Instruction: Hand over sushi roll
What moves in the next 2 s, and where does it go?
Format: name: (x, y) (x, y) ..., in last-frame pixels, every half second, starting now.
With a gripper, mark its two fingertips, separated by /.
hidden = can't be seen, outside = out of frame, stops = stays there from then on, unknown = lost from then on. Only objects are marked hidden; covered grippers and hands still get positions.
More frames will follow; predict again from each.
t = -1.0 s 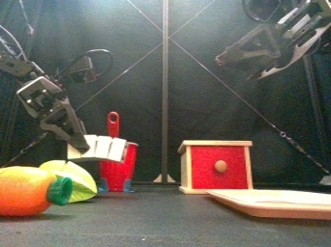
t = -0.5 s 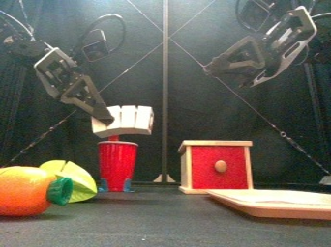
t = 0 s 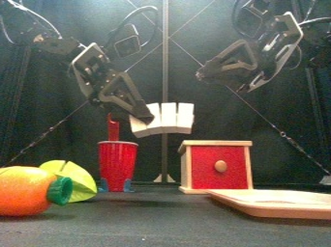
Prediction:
white segmented toy sushi roll: (162, 119) (176, 120) (179, 118) (180, 118) (182, 118)
left gripper: (151, 120)/(144, 126) (166, 120)/(158, 126) (169, 118)/(161, 125) (171, 117)/(162, 124) (173, 116)/(164, 123)
right gripper: (197, 74)/(200, 78) (193, 78)/(189, 99) (182, 97)/(189, 112) (180, 105)/(189, 118) (181, 106)/(188, 117)

